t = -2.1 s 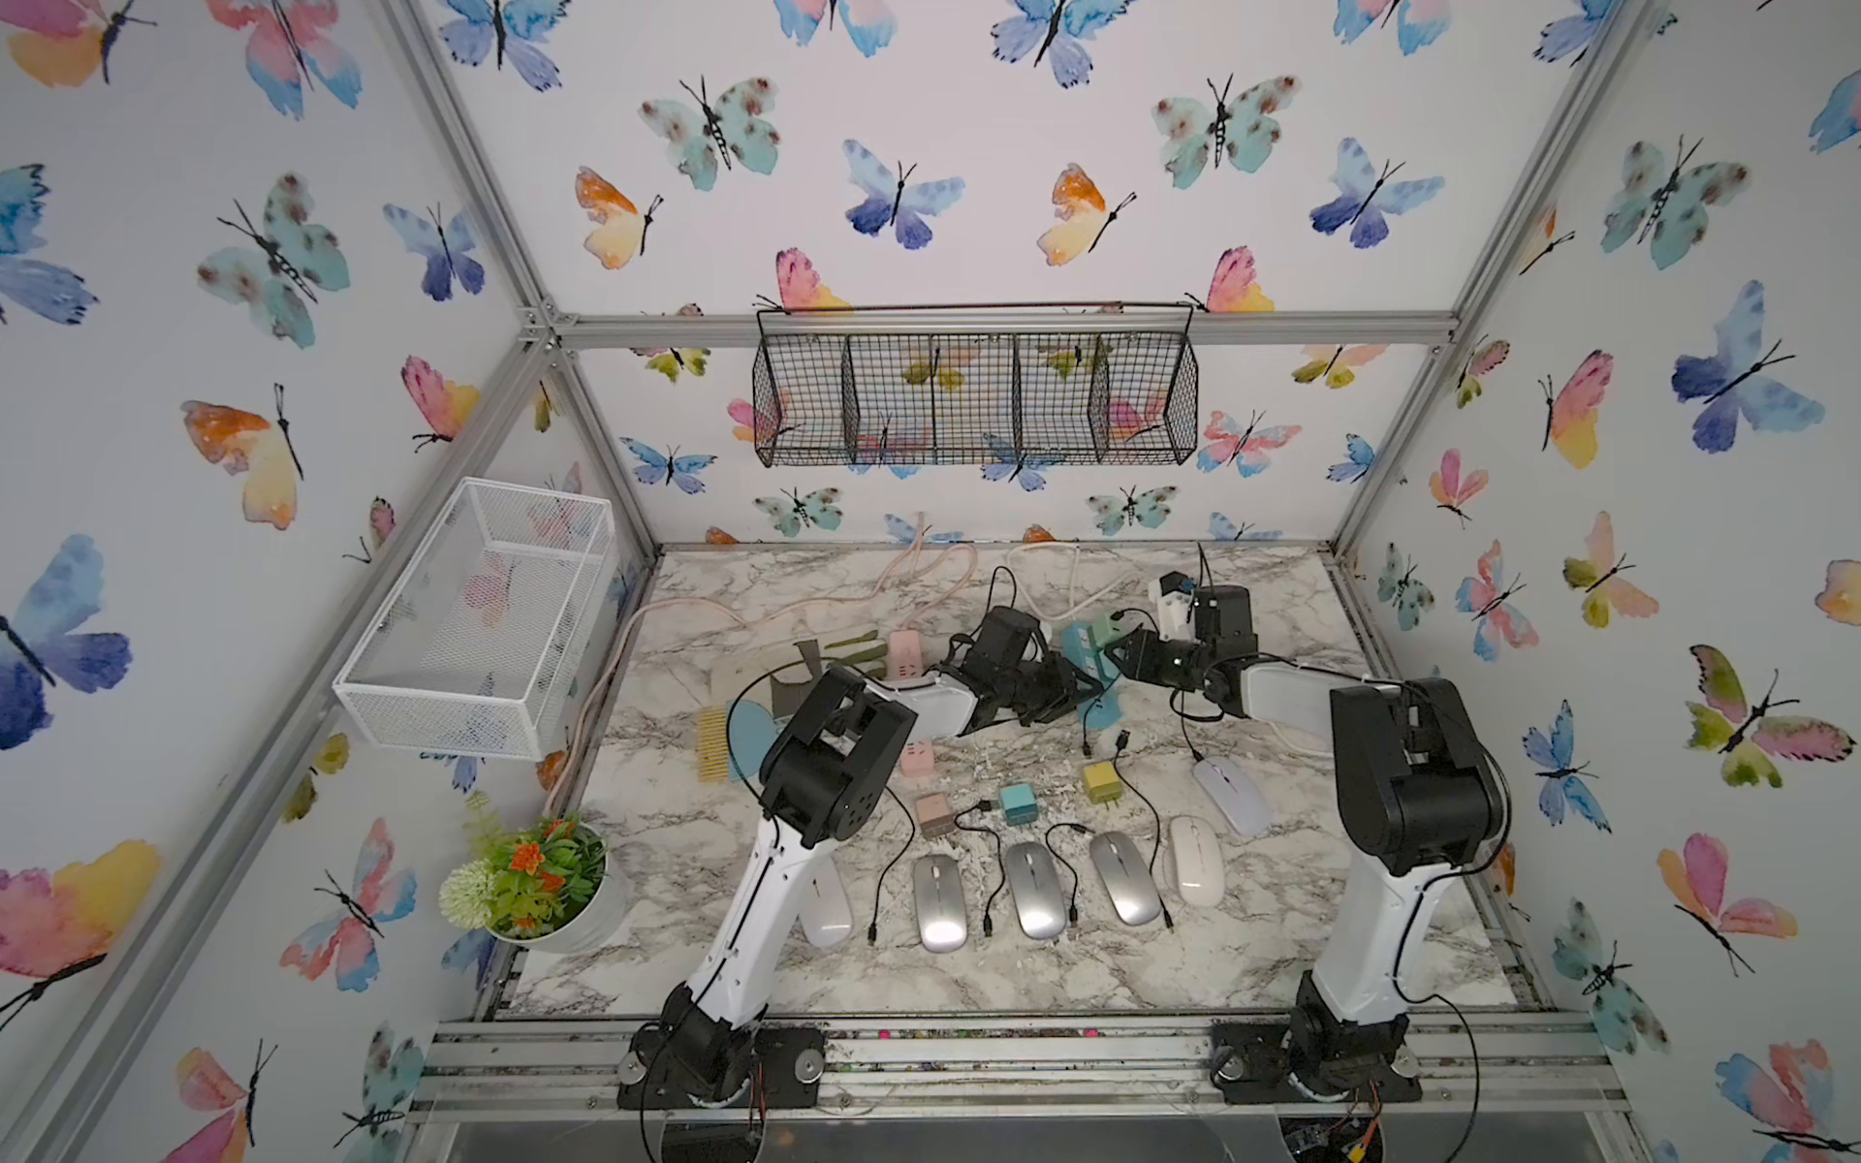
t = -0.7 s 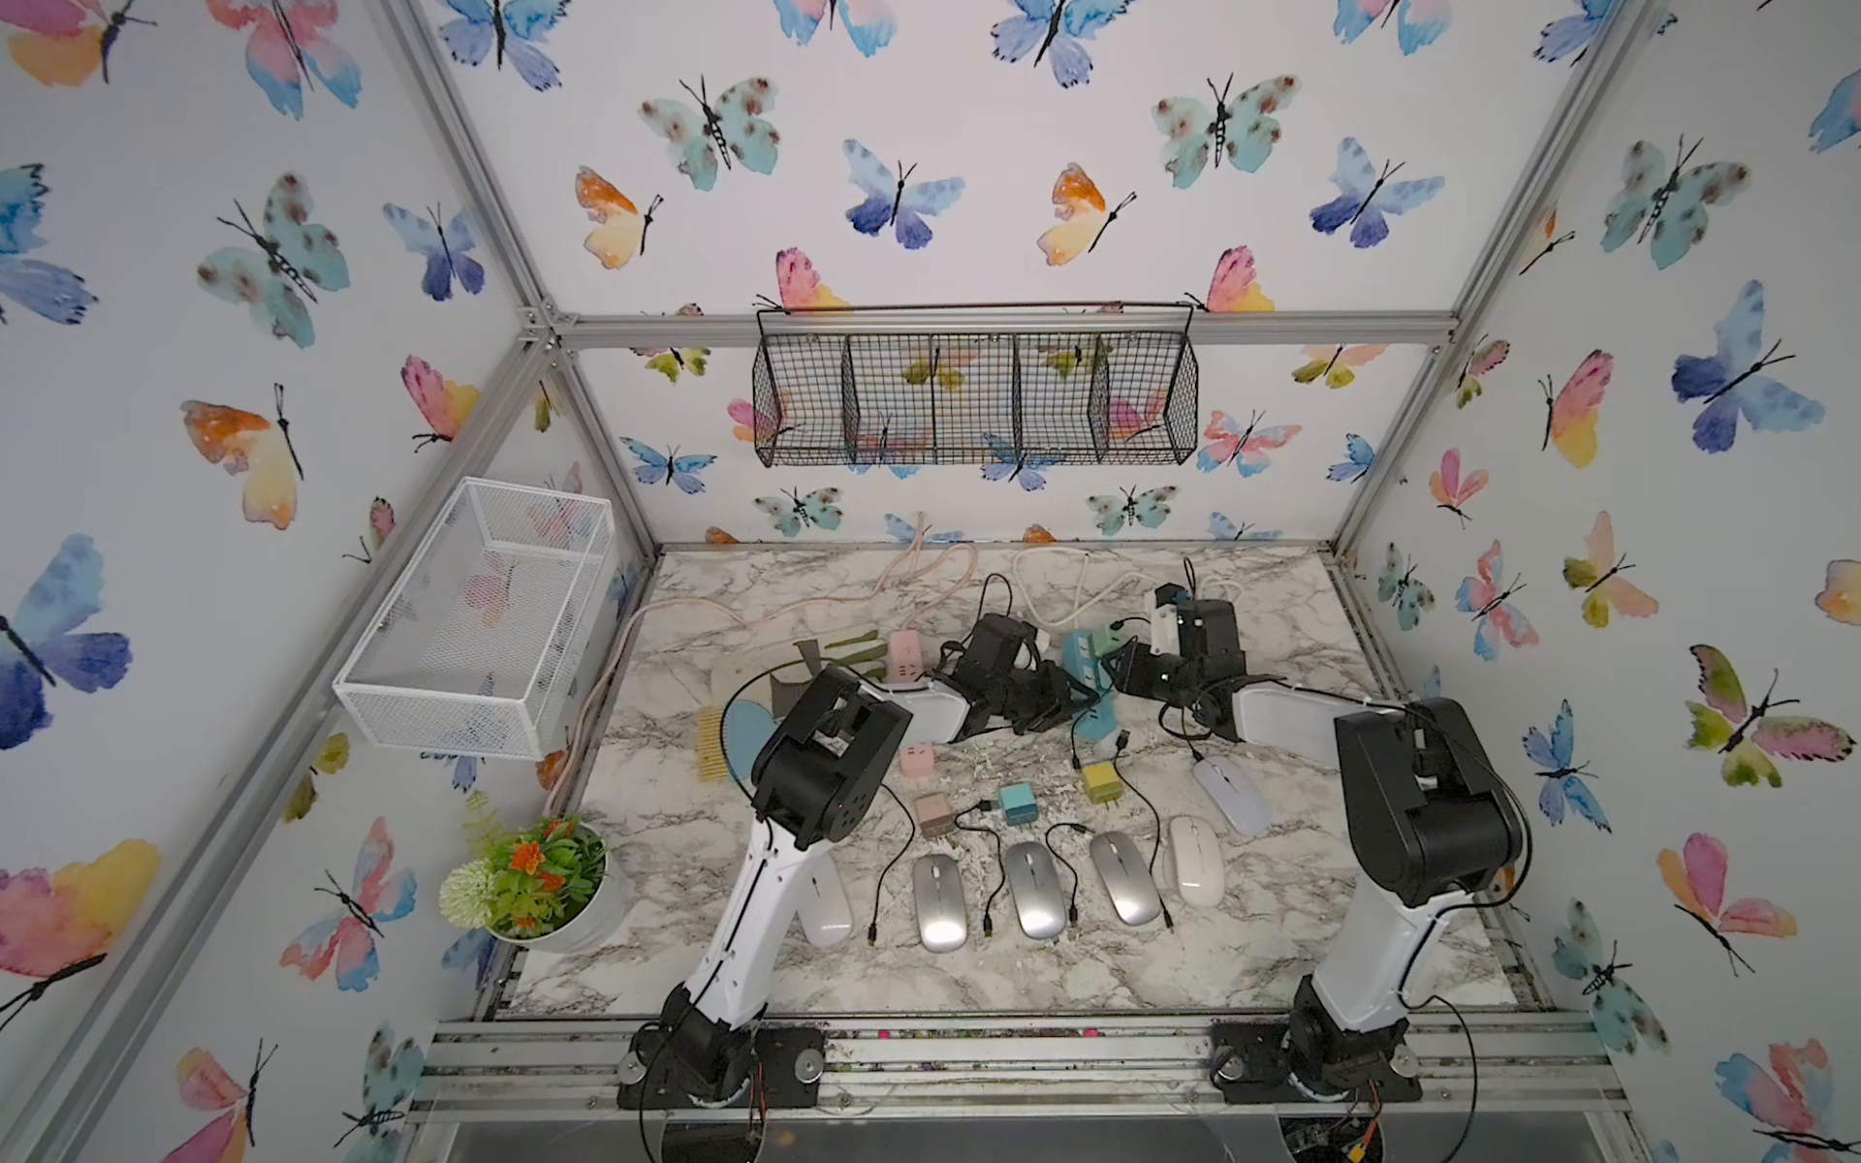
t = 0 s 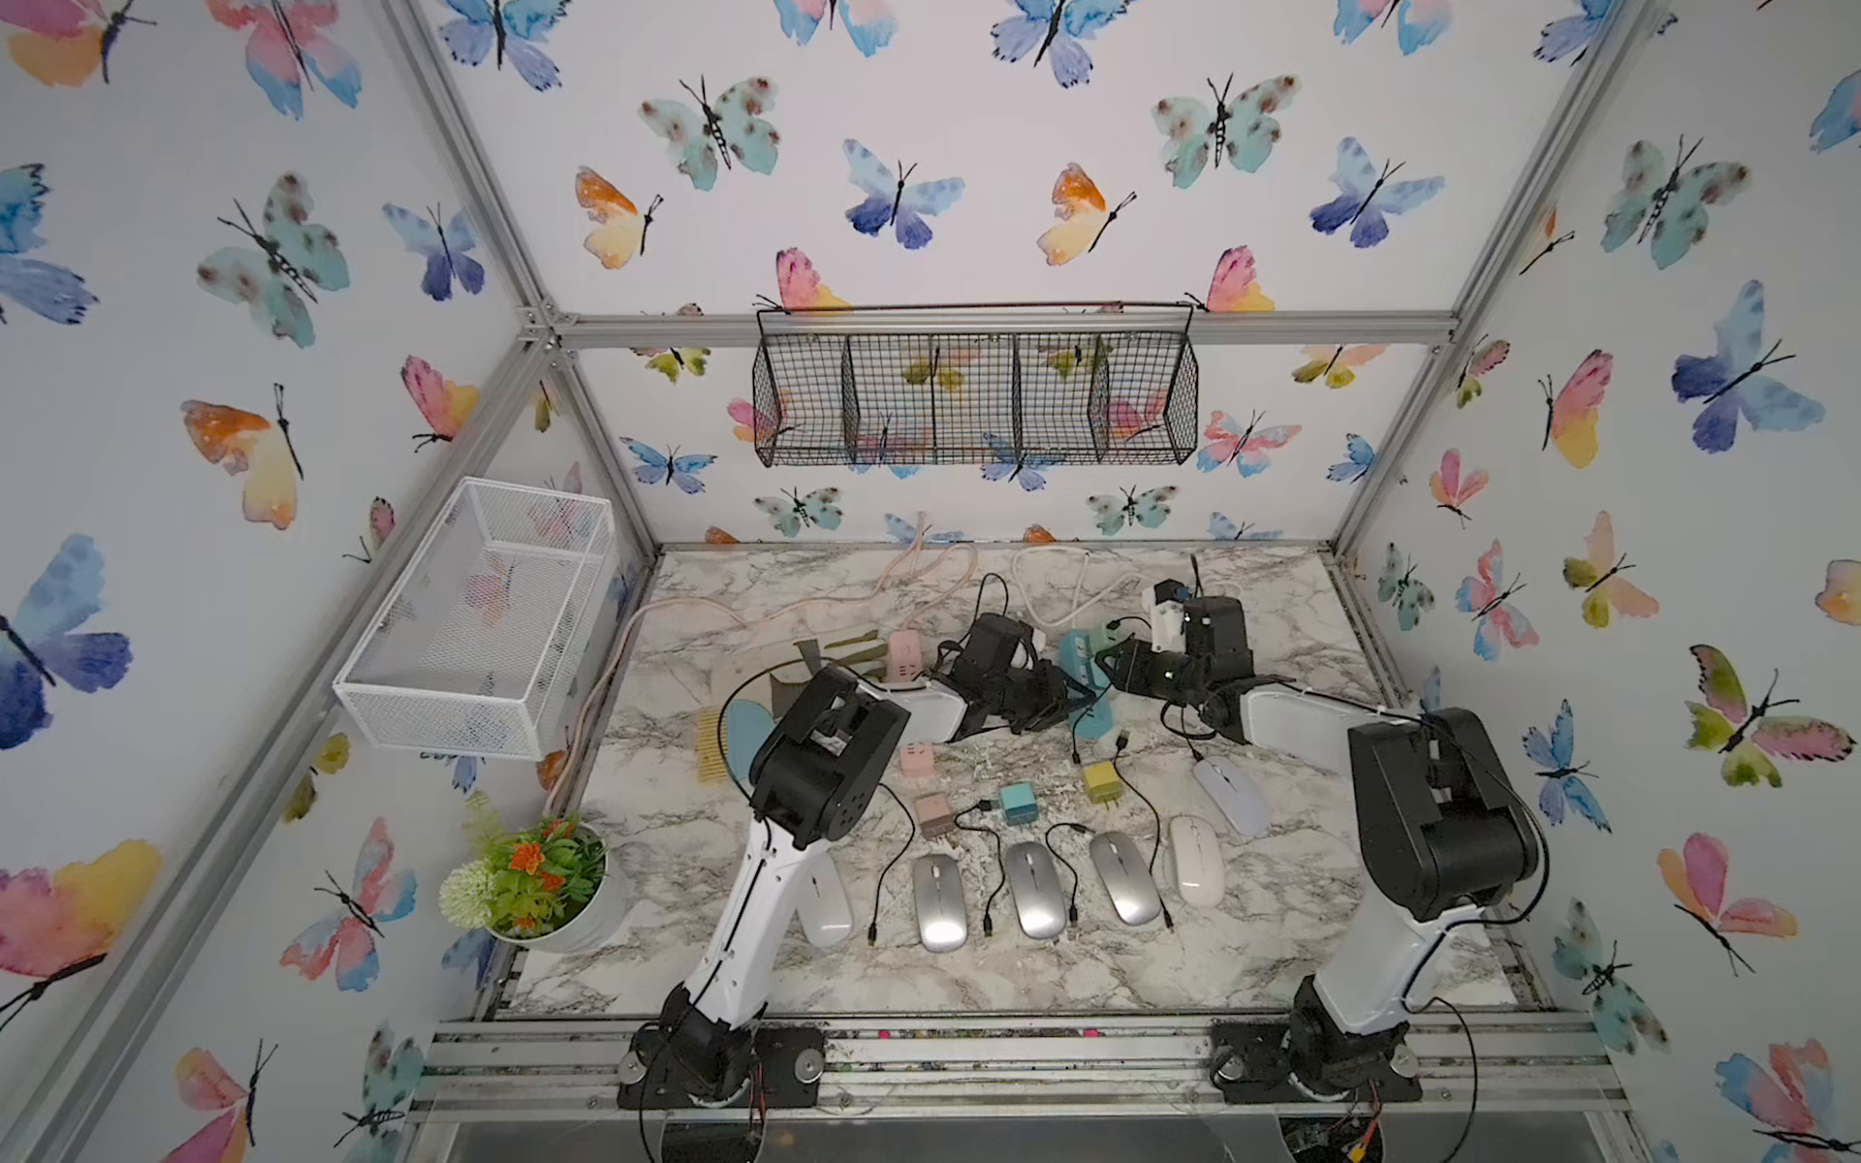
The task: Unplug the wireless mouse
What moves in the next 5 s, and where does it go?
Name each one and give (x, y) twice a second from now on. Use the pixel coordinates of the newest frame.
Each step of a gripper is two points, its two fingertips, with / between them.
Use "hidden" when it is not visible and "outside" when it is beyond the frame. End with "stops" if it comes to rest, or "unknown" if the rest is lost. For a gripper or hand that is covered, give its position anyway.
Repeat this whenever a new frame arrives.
teal charger block: (1099, 663) (1125, 651) (1154, 646) (1137, 636) (1121, 634) (1112, 645) (1111, 651) (1108, 654) hidden hidden (1047, 654)
black USB cable: (1082, 712) (1105, 704) (1146, 709) (1148, 709) (1149, 713) (1154, 724) (1147, 727) (1143, 725) (1120, 663) (1099, 602) (1111, 662)
robot's left gripper: (1074, 705)/(1087, 695) (1042, 702)/(1070, 683) (1002, 702)/(1055, 687) (967, 605)/(1036, 638) (1031, 607)/(1090, 685) (1061, 611)/(1109, 695) (1074, 617)/(1111, 682) (1084, 628)/(1108, 669) (1075, 628)/(1097, 663) (1012, 603)/(1038, 637) (1031, 631)/(1051, 668)
robot's right gripper: (1095, 659)/(1109, 662) (1122, 634)/(1137, 636) (1151, 634)/(1168, 631) (1138, 624)/(1151, 614) (1117, 632)/(1126, 621) (1108, 646)/(1113, 635) (1096, 653)/(1099, 644) (1086, 651)/(1088, 643) (1088, 649)/(1095, 636) (1141, 621)/(1161, 606) (1093, 634)/(1101, 617)

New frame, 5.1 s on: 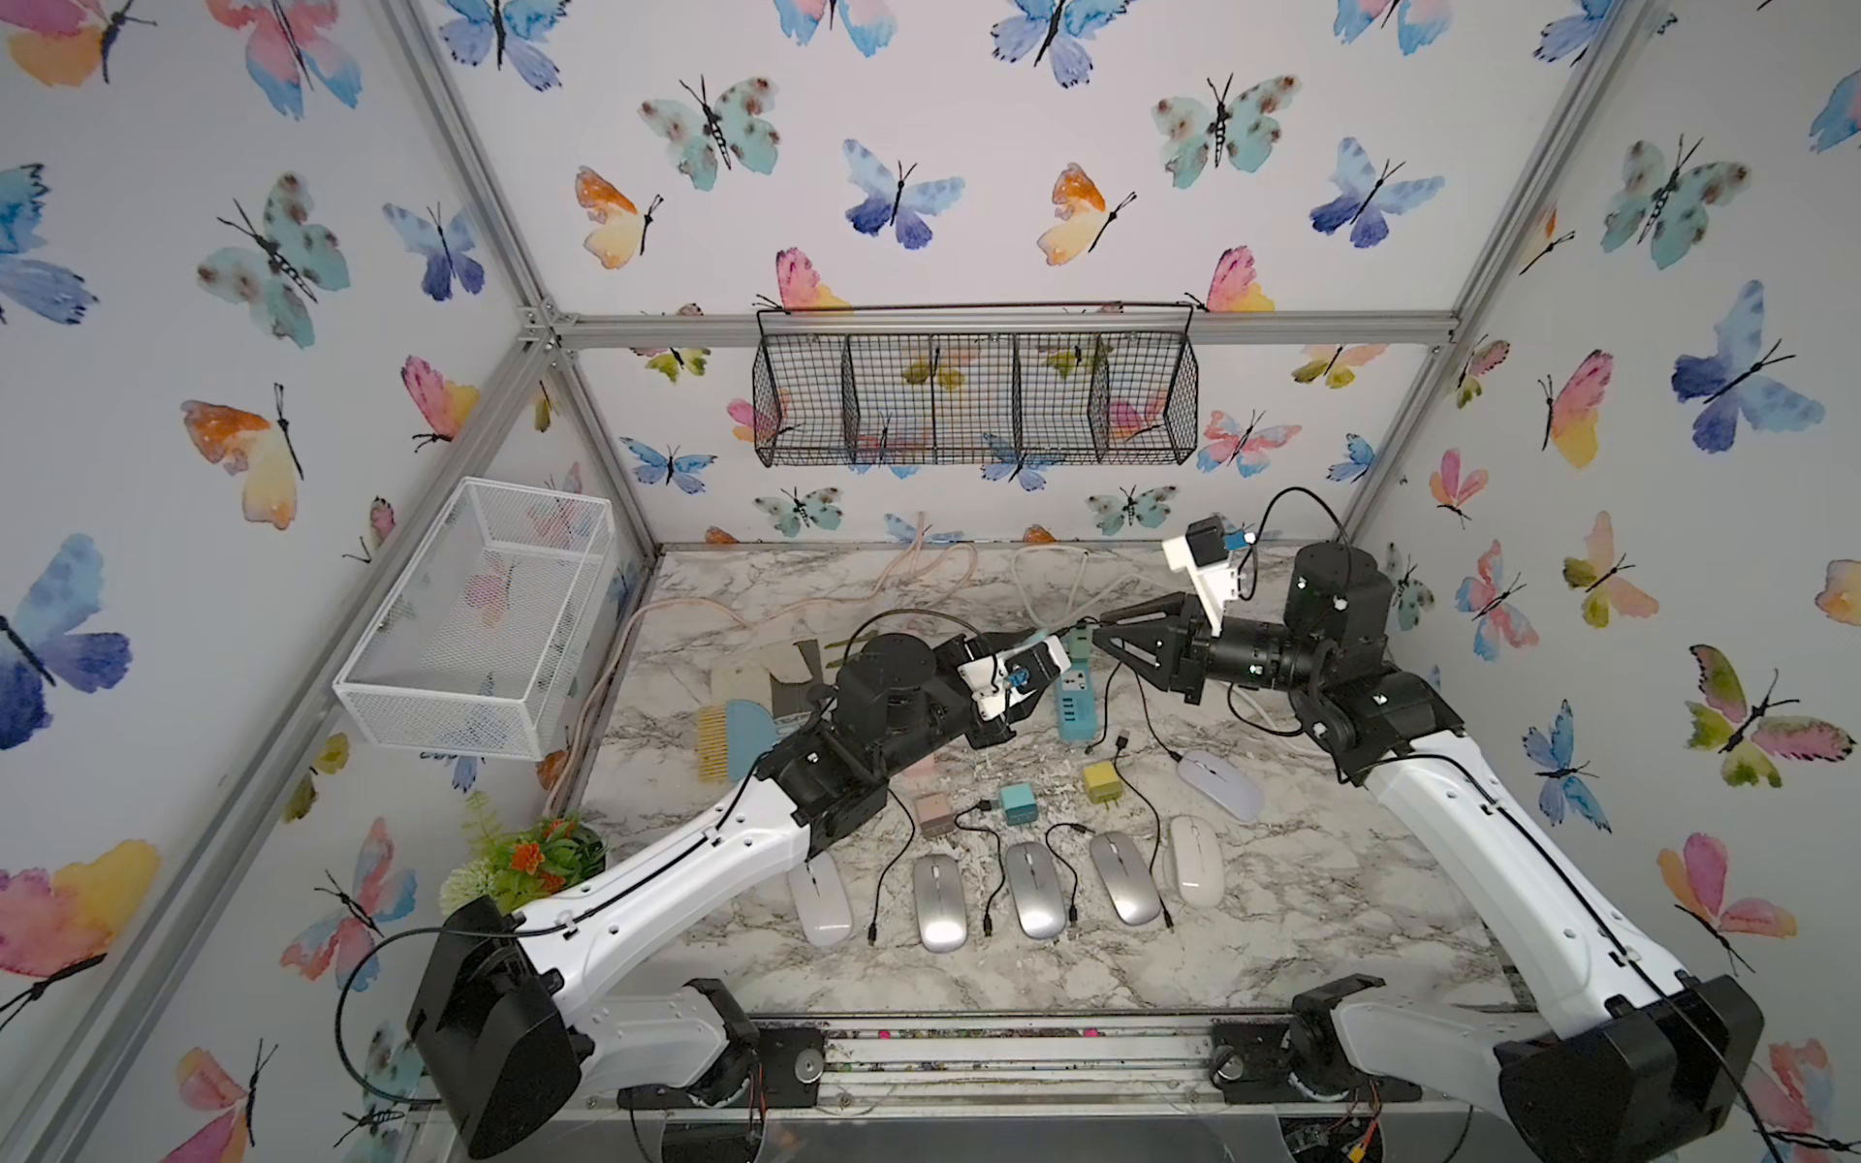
teal charger block: (1047, 654) (1050, 663) (1044, 683) (1009, 669) (997, 669) (997, 672) (995, 674) (995, 686) (995, 701) stops
black USB cable: (1114, 675) (1117, 686) (1143, 666) (1207, 715) (1213, 834) (1204, 855) (1218, 848) stops
robot's left gripper: (1033, 635)/(1053, 672) (1036, 641)/(1054, 679) (1030, 665)/(1046, 703) (989, 668)/(1013, 698) (980, 658)/(1008, 685) (980, 660)/(1009, 687) (979, 661)/(1008, 687) (978, 671)/(1006, 696) (989, 696)/(1016, 719) stops
robot's right gripper: (1092, 641)/(1098, 627) (1095, 639)/(1096, 637) (1123, 617)/(1125, 615) (1181, 669)/(1184, 668) (1182, 771)/(1185, 771) (1169, 777)/(1176, 777) (1180, 774)/(1200, 770) (1164, 752)/(1183, 751) (1148, 765)/(1169, 767) (1158, 778)/(1188, 781) (1166, 771)/(1210, 775)

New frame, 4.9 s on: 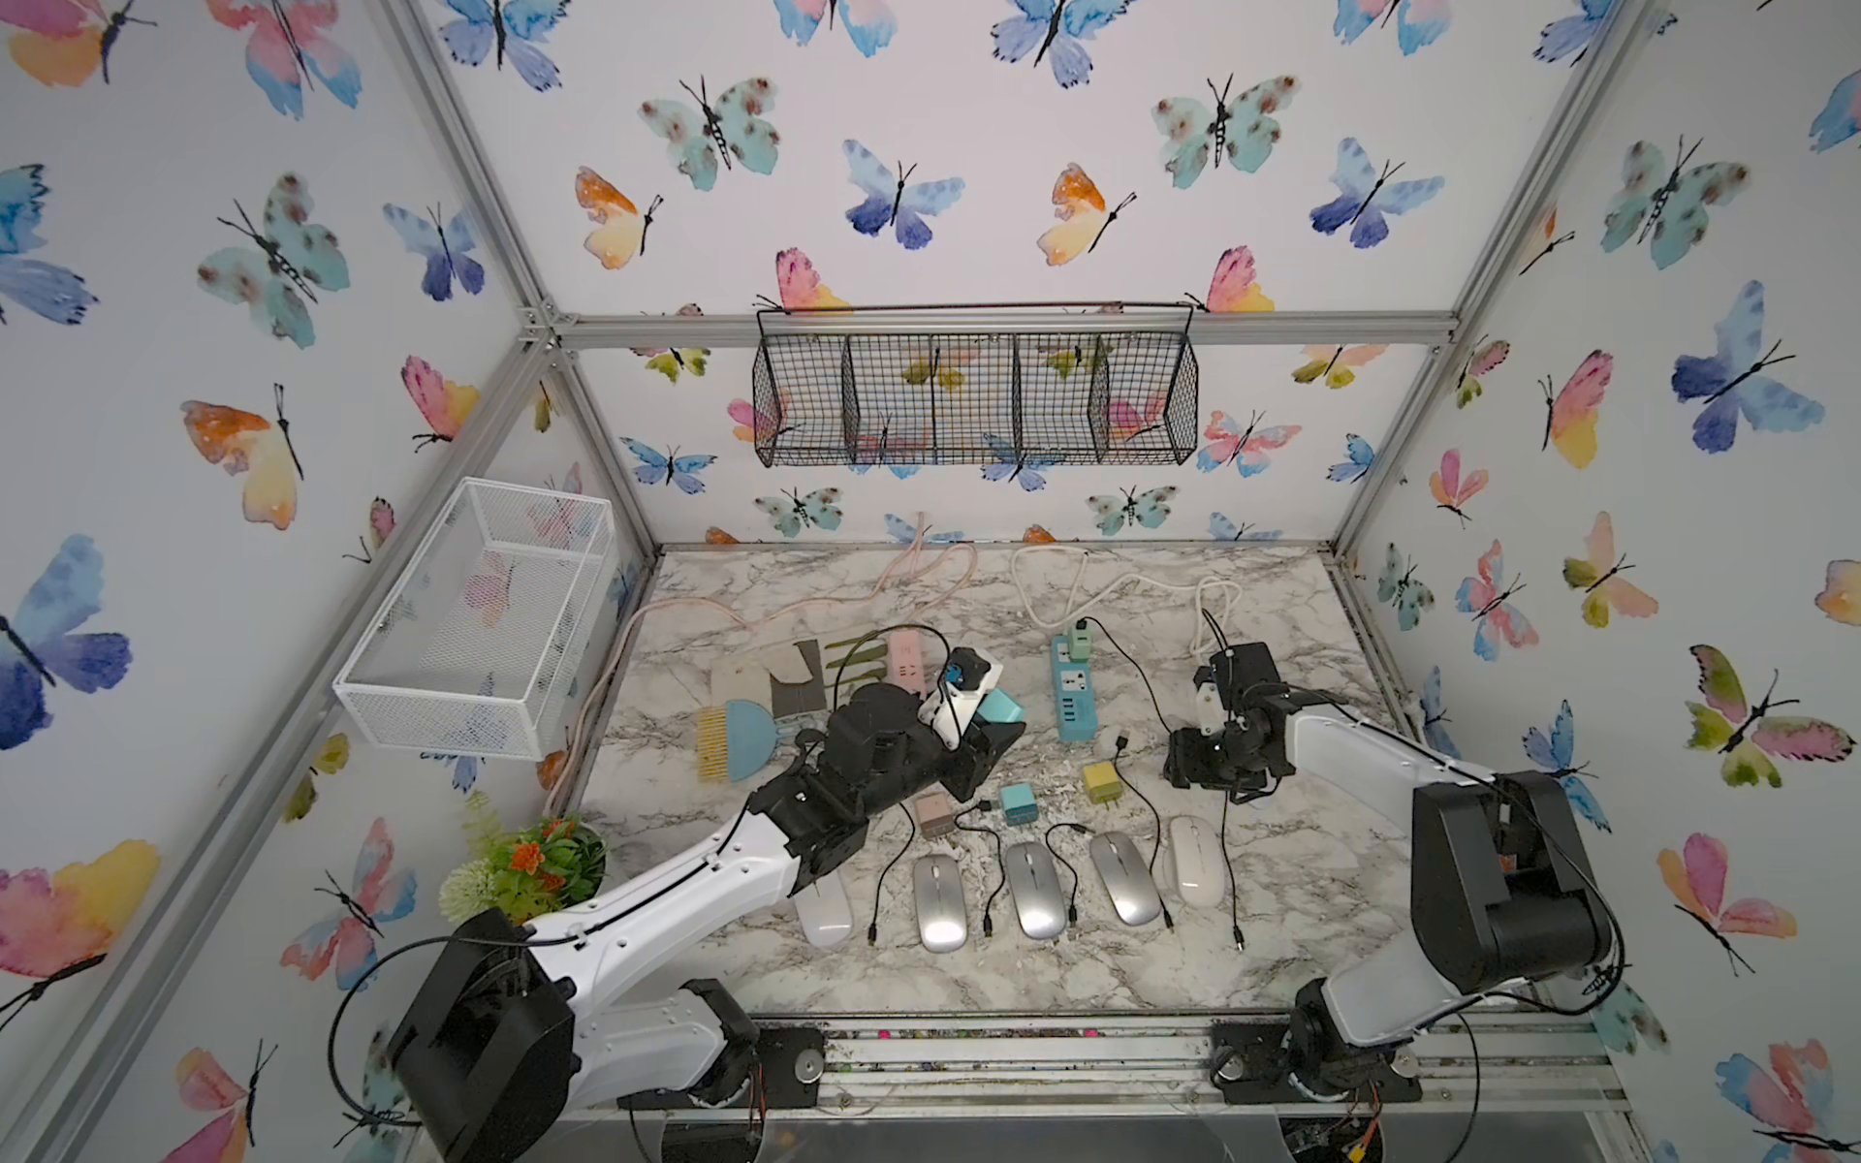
teal charger block: (997, 707) (997, 707) (997, 707) (1001, 715) (1031, 732) (1079, 744) (1082, 736) (1082, 727) (1185, 736) (1189, 784) (1187, 795)
robot's left gripper: (995, 702)/(1021, 726) (994, 704)/(1020, 727) (993, 703)/(1019, 726) (995, 712)/(1018, 736) (1035, 713)/(1051, 745) (1077, 724)/(1090, 760) (1076, 718)/(1090, 753) (1054, 698)/(1086, 759) (930, 667)/(997, 714) (928, 680)/(995, 718) (928, 669)/(997, 697)
robot's right gripper: (1165, 773)/(1207, 778) (1177, 763)/(1218, 769) (1172, 787)/(1216, 792) (1161, 731)/(1202, 733) (1101, 710)/(1115, 708) (1076, 727)/(1085, 726) (1070, 742)/(1076, 742) (1077, 726)/(1084, 726) (1186, 744)/(1199, 752) (1178, 788)/(1192, 798) (1180, 788)/(1205, 804)

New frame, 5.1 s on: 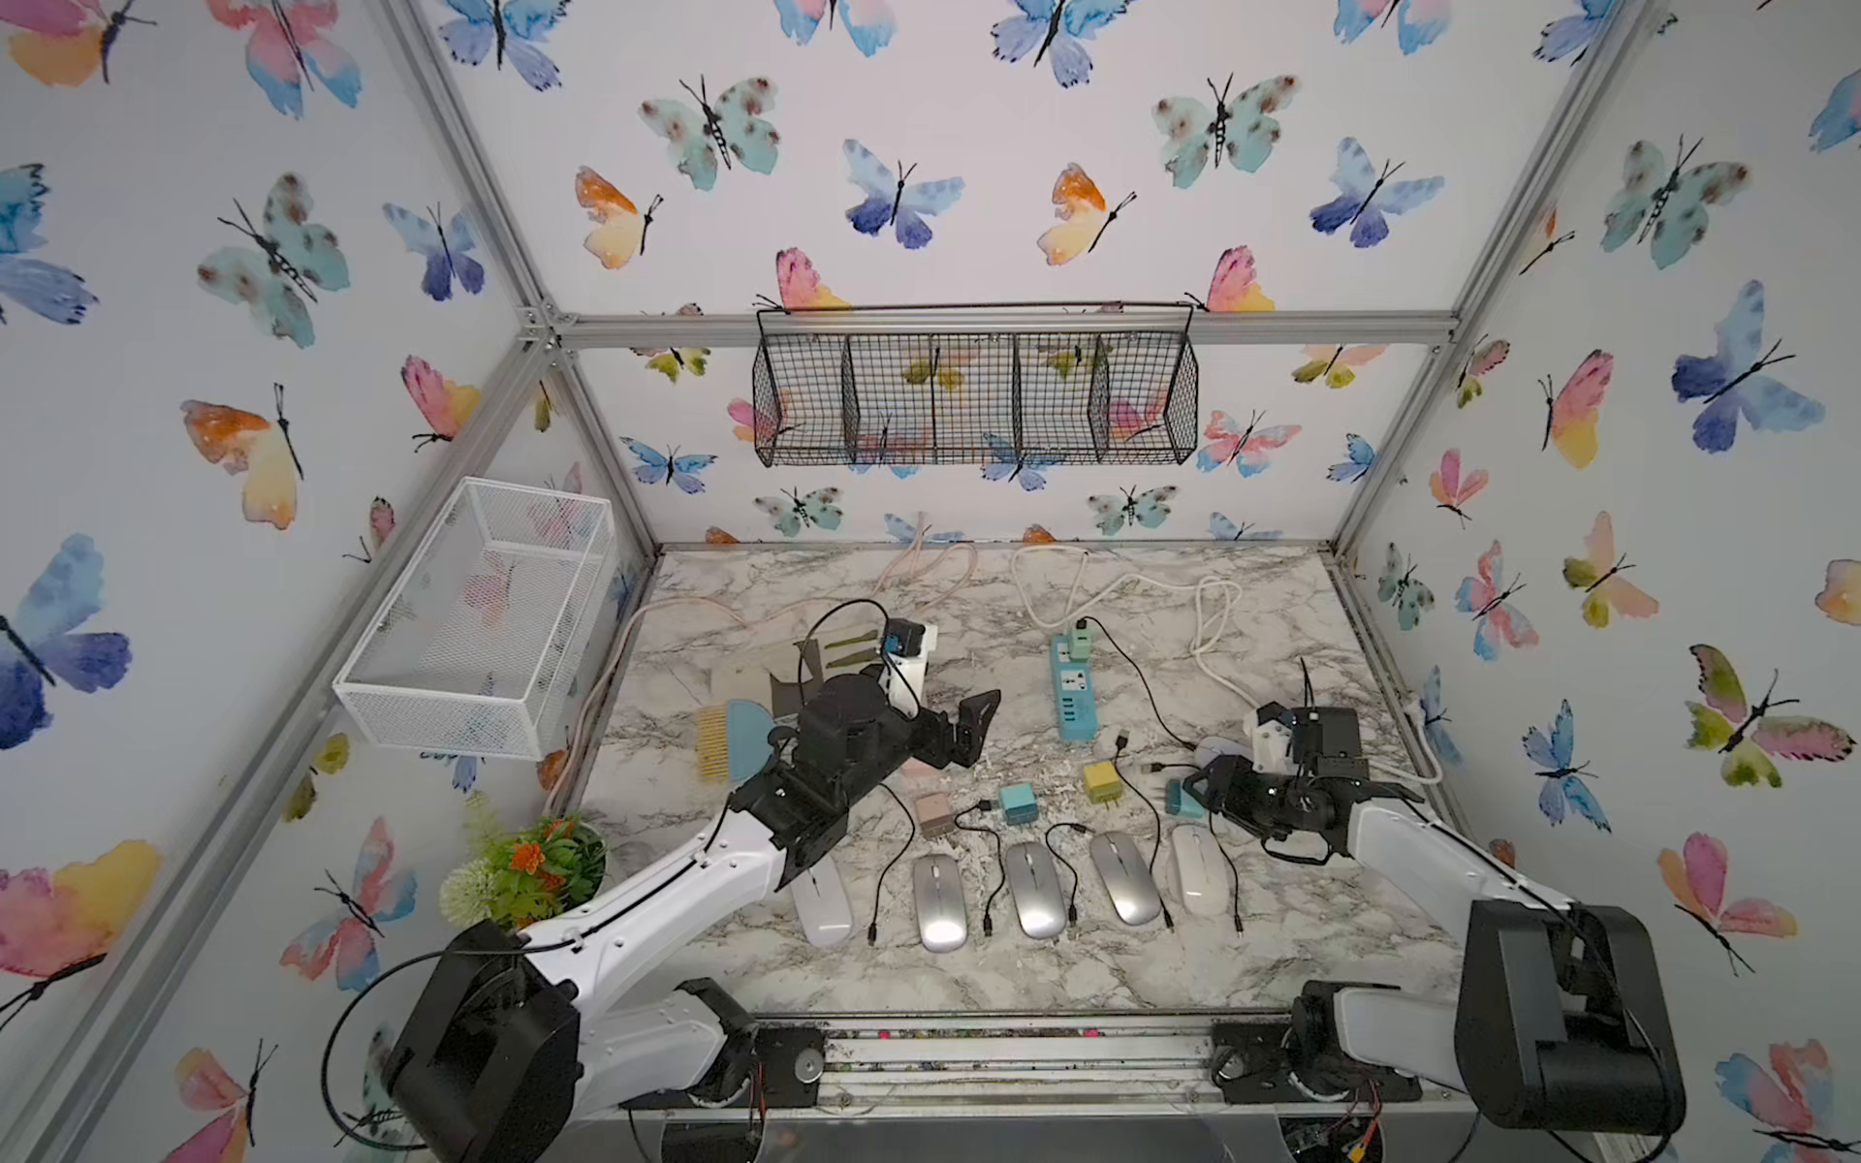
lavender wireless mouse: (1239, 768) (1239, 768) (1242, 765) (1246, 761) (1245, 754) (1232, 742) (1156, 721) (1105, 709) stops
black USB cable: (1143, 677) (1143, 677) (1148, 672) (1154, 664) (1159, 656) (1159, 646) (1128, 625) (1108, 612) stops
robot's left gripper: (926, 668)/(996, 694) (935, 675)/(1002, 698) (924, 685)/(984, 703) (917, 688)/(975, 703) (921, 689)/(977, 705) (918, 689)/(975, 701) (913, 668)/(961, 667) (983, 686)/(1024, 682) (1060, 662)/(1091, 658) (1081, 668)/(1107, 665) (1084, 679)/(1102, 677)
robot's right gripper: (1182, 785)/(1209, 801) (1208, 734)/(1271, 757) (1222, 775)/(1294, 788) (1214, 769)/(1285, 775) (1205, 745)/(1259, 745) (1205, 752)/(1246, 752) (1128, 710)/(1162, 706) (1085, 744)/(1115, 733) stops

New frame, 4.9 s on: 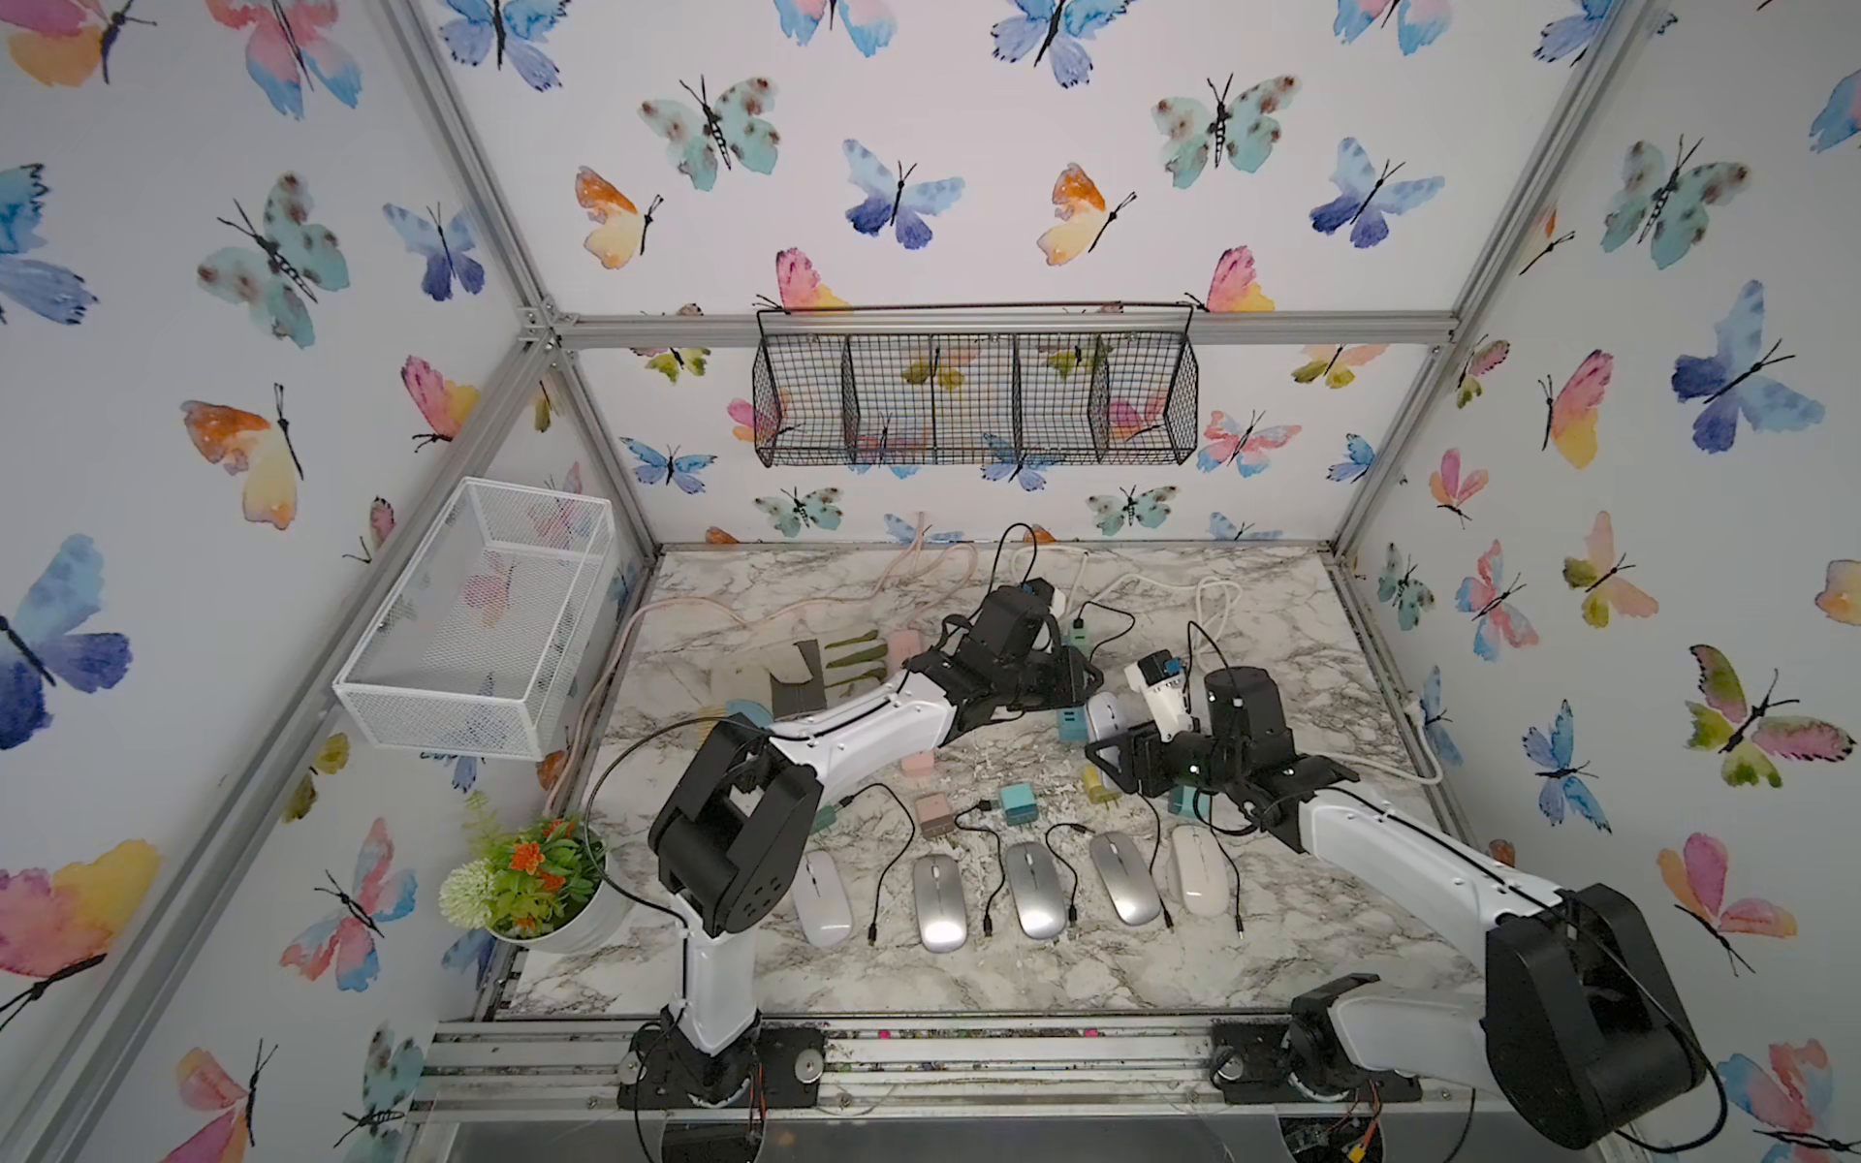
lavender wireless mouse: (1105, 721) (1105, 721) (1118, 753) (1175, 775) (1235, 837) (1257, 873) (1274, 871) (1288, 861) stops
black USB cable: (1111, 622) (1111, 622) (1093, 607) (1088, 620) (1076, 629) (1071, 633) (1070, 634) (1070, 634) (1070, 634) (1058, 627) (1051, 613)
robot's left gripper: (1083, 680)/(1103, 677) (1098, 675)/(1102, 675) (1091, 614)/(1095, 613) (1068, 664)/(1071, 664) (1057, 679)/(1060, 679) (1057, 685)/(1061, 685) (1058, 688)/(1062, 688) (1058, 691)/(1062, 691) (1057, 684)/(1060, 684) (1029, 665)/(1032, 664) (1026, 632)/(1028, 630)
robot's right gripper: (1085, 753)/(1113, 741) (1085, 754)/(1113, 742) (1092, 784)/(1120, 774) (1144, 768)/(1184, 777) (1228, 810)/(1269, 839) (1246, 852)/(1285, 887) (1266, 850)/(1303, 888) (1257, 834)/(1312, 888) (1198, 733)/(1265, 761) (1088, 661)/(1131, 658) (1059, 640)/(1092, 638)

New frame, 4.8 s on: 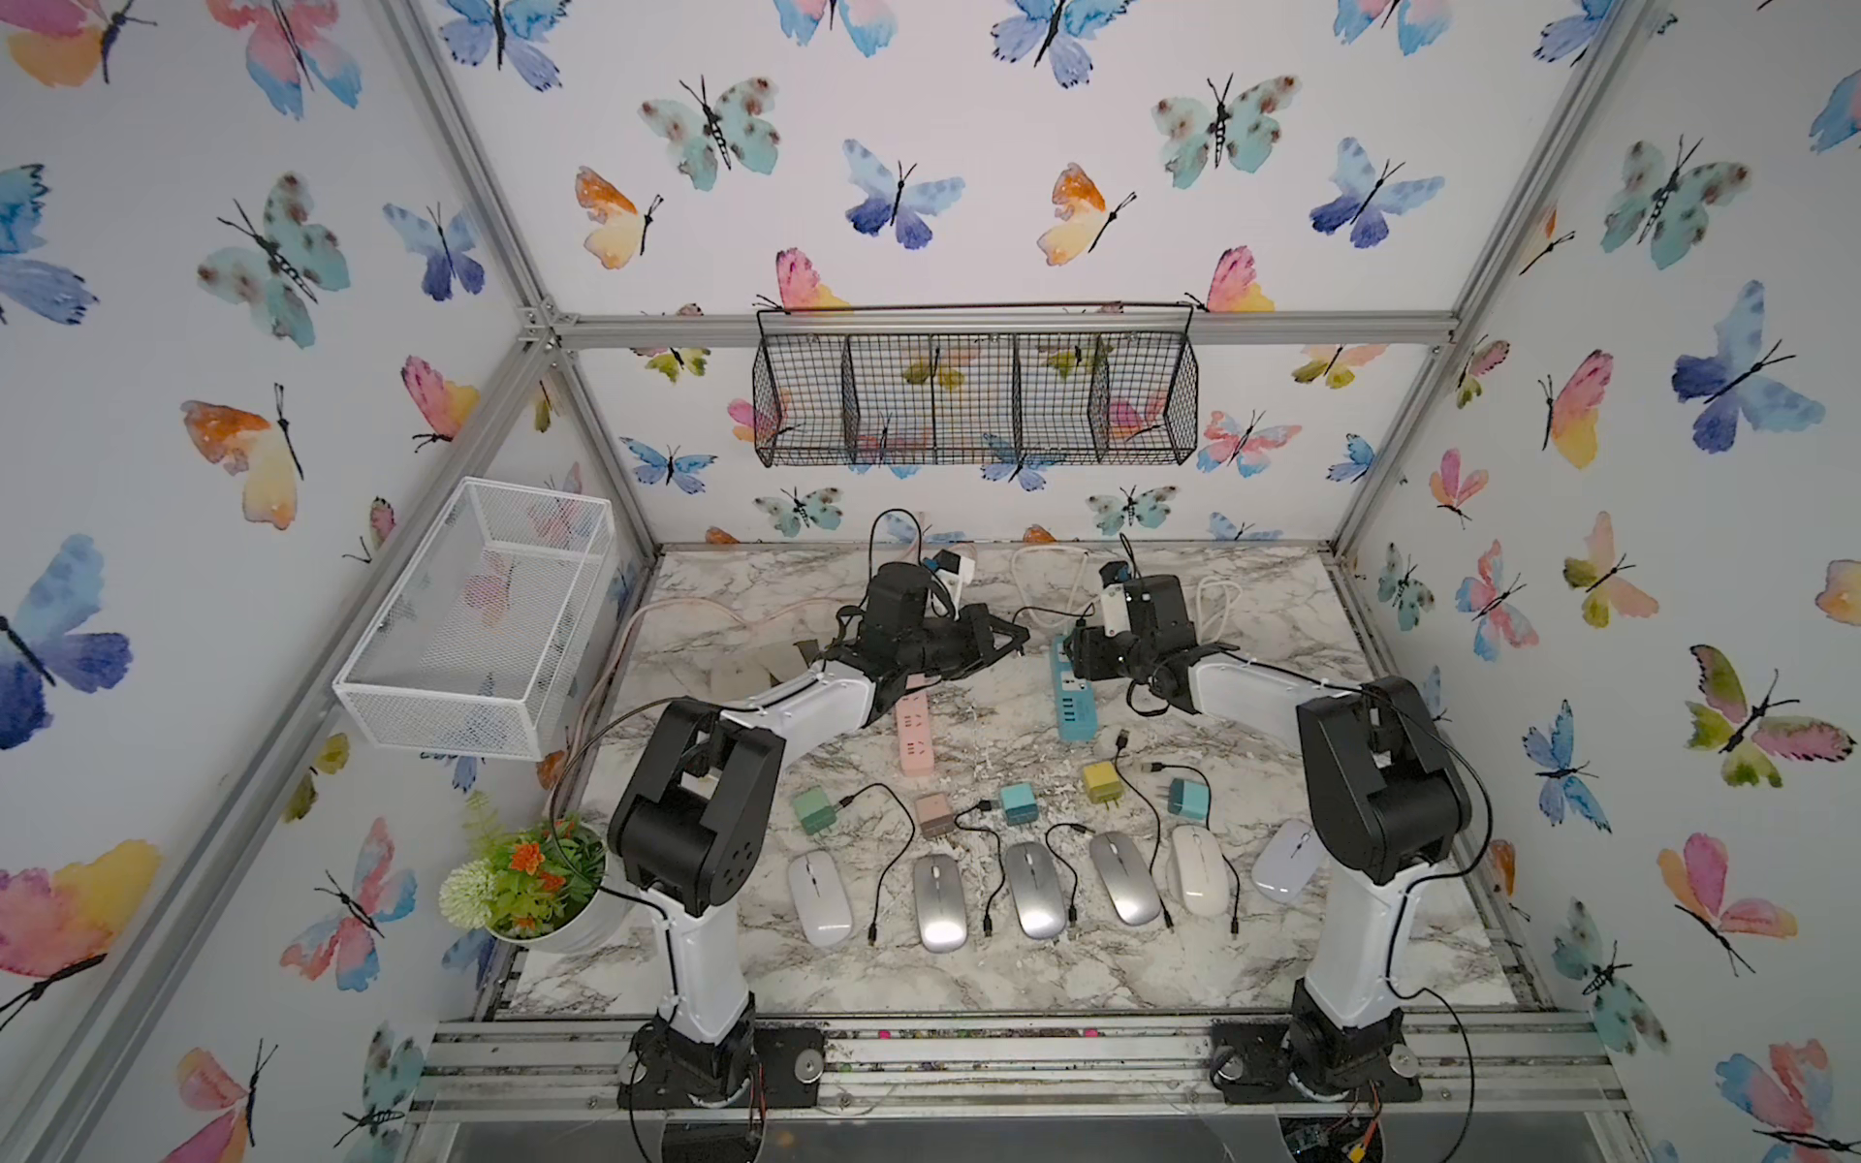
black USB cable: (1050, 613) (1053, 613) (1057, 634) (1061, 654) (1065, 665) (1072, 674) stops
robot's left gripper: (1023, 634)/(1026, 633) (1025, 637)/(1028, 635) (1023, 693)/(1060, 685) (1016, 718)/(1052, 707) (1034, 709)/(1065, 695) (1046, 713)/(1059, 704) stops

